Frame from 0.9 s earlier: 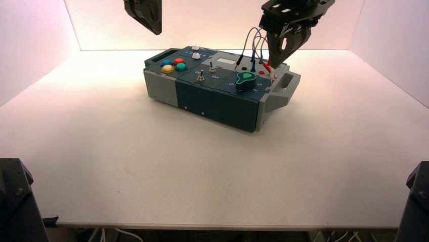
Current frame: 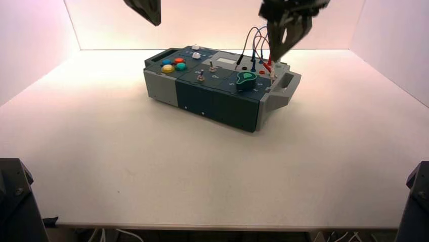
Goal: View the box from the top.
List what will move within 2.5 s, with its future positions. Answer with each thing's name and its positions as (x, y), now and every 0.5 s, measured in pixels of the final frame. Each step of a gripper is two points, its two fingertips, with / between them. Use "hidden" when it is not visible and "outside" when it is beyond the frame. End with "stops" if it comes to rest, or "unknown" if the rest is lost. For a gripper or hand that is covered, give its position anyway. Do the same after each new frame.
left gripper: (156, 26)/(159, 25) (160, 10)/(163, 9) (161, 5)/(164, 4) (164, 10)/(166, 8) (164, 11)/(167, 10) (163, 7)/(165, 6)
right gripper: (273, 61)/(276, 61) (280, 27)/(282, 28) (278, 23)/(281, 25) (278, 12)/(280, 13) (277, 7)/(280, 8) (278, 12)/(281, 13)

